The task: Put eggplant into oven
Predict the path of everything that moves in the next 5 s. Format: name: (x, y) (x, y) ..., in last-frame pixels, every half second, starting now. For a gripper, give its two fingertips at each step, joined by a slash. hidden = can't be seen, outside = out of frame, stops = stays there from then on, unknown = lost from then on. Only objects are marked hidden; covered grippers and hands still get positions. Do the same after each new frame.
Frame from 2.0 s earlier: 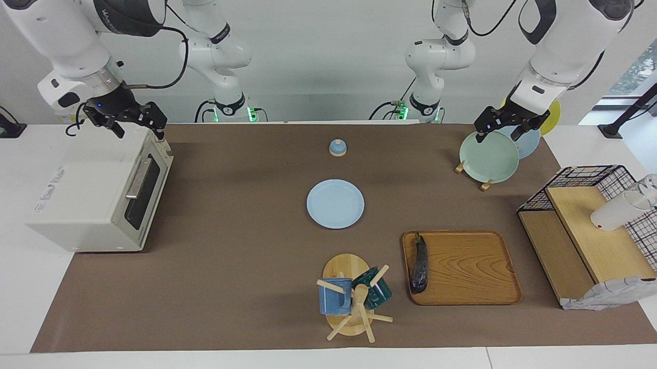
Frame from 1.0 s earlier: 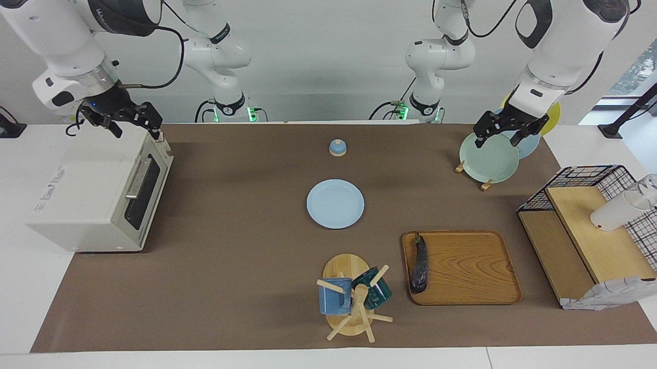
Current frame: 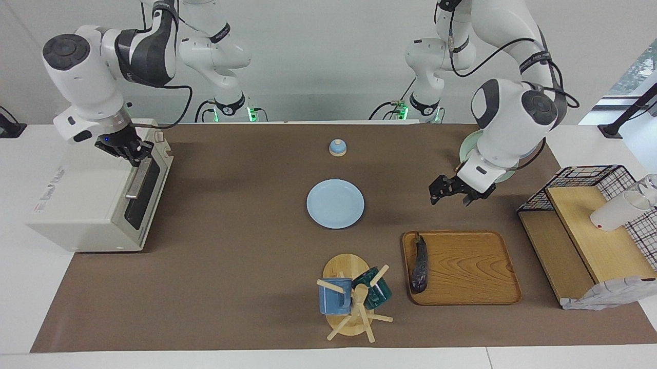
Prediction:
dark purple eggplant: (419, 264) (419, 264) (419, 264) (419, 264) (424, 266) (424, 268) (424, 268) (423, 265) (404, 234) (349, 202) (341, 197)
oven door with glass window: (144, 192) (144, 192) (145, 192) (150, 192) (164, 198) (176, 206) stops
robot's left gripper: (431, 206)/(461, 208) (409, 229)/(438, 231) (400, 242)/(428, 245) (398, 248)/(426, 250) (403, 252)/(431, 254) (412, 256)/(433, 258) (415, 257)/(428, 258) (419, 251)/(427, 251) (380, 204)/(388, 205) (333, 187)/(340, 188) (332, 188)/(342, 189)
robot's right gripper: (136, 166)/(136, 166) (139, 178)/(139, 178) (143, 181)/(144, 181) (169, 188)/(170, 188) (198, 205)/(199, 205) (206, 213)/(207, 213) (214, 213)/(214, 213) (218, 206)/(236, 208) (206, 202)/(235, 204) (207, 202)/(236, 204) (213, 199)/(243, 200)

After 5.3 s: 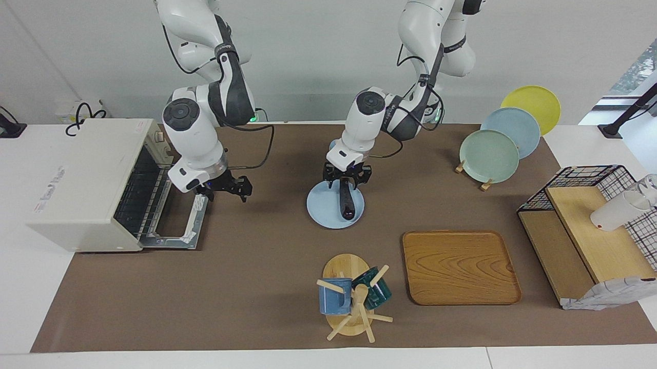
dark purple eggplant: (346, 198) (346, 198) (343, 198) (344, 198) (343, 198) (343, 198) (332, 195) (284, 186) (209, 177) (157, 181) (138, 188)
light blue plate: (336, 203) (336, 203) (336, 203) (336, 203) (336, 203) (336, 203) (325, 199) (277, 189) (209, 176) (163, 179) (146, 188)
robot's left gripper: (329, 188)/(350, 189) (367, 191)/(395, 191) (446, 190)/(476, 190) (469, 158)/(501, 158) (467, 151)/(499, 151) (469, 151)/(501, 150) stops
robot's right gripper: (213, 200)/(243, 200) (237, 195)/(268, 196) (320, 190)/(350, 194) (354, 194)/(381, 196) (359, 198)/(377, 200) (357, 201)/(372, 202) (351, 200)/(351, 200) (304, 189)/(305, 189) (231, 173)/(231, 173) (185, 175)/(186, 175) (173, 182)/(174, 182)

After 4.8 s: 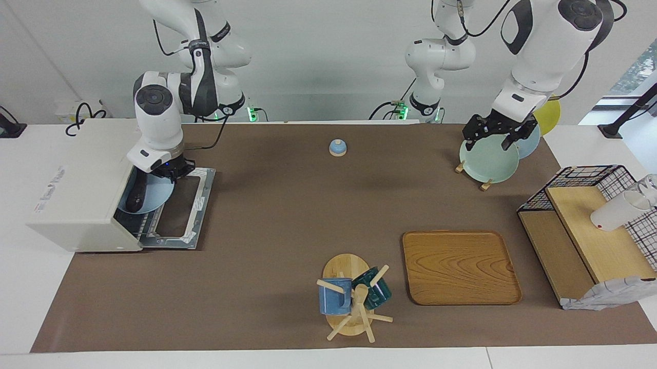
oven door with glass window: (179, 207) (179, 207) (179, 207) (179, 207) (179, 207) (175, 205) (156, 196) (144, 192) stops
robot's right gripper: (174, 181)/(174, 181) (168, 182)/(180, 181) (204, 182)/(207, 182) (217, 198)/(217, 198) (213, 202)/(214, 202) (208, 201)/(208, 201) (169, 176)/(169, 176) (147, 168)/(148, 168) (127, 135)/(157, 134) (128, 136)/(165, 136) (119, 141)/(155, 143)

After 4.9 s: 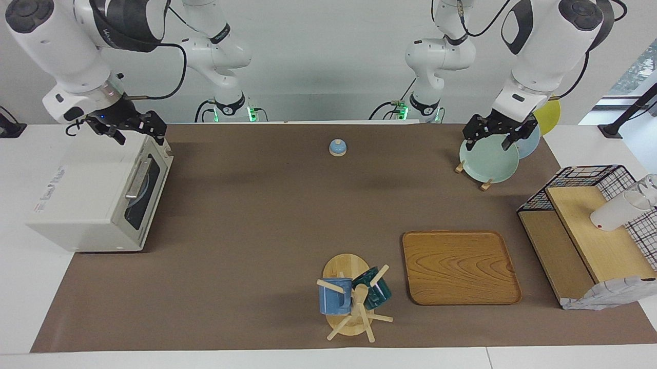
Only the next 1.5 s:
robot's right gripper: (126, 142)/(162, 143) (110, 139)/(147, 141) stops

